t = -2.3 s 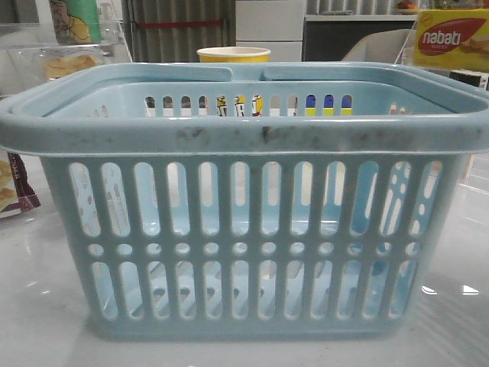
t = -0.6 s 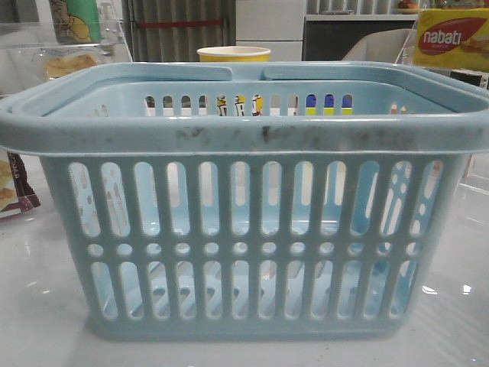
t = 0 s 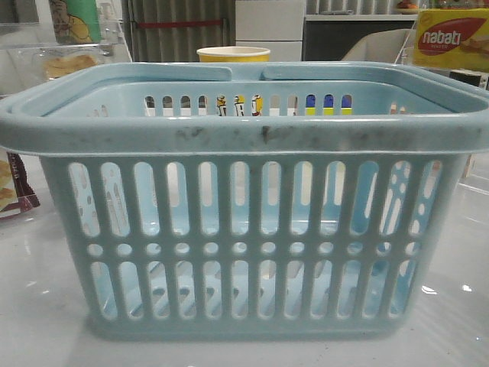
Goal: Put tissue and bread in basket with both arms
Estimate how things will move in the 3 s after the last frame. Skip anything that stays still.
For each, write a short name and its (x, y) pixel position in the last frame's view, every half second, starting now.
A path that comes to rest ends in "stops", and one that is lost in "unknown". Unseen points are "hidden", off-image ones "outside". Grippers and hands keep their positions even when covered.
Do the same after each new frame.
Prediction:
black tissue pack: hidden hidden hidden (305, 14) (324, 218) (309, 289) (309, 289)

